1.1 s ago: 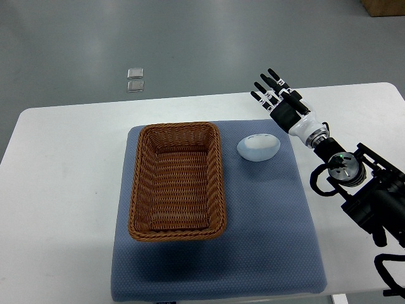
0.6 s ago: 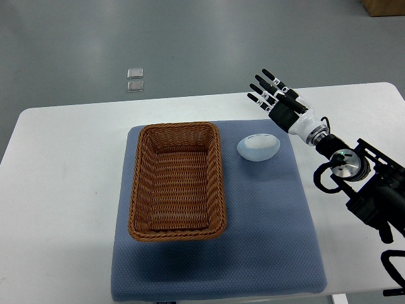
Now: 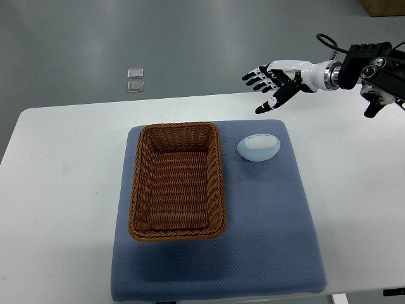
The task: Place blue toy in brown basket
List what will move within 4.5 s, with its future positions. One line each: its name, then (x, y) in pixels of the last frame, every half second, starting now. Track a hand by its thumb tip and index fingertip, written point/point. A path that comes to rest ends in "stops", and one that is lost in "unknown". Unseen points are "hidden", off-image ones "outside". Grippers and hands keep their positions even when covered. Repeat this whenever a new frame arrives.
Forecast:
light blue oval toy: (258, 148) (258, 148) (259, 147) (259, 147) (260, 147) (225, 127) (198, 138) (177, 170) (171, 179) (170, 180)
five-fingered robot hand: (257, 112)/(243, 79) (266, 127)/(237, 101) (263, 136)/(242, 112) (261, 144)/(246, 123) (259, 153)/(250, 134) (226, 130)/(215, 109) (200, 142)/(188, 120) (178, 175)/(165, 155) (179, 189)/(152, 160) (183, 140)/(156, 102)

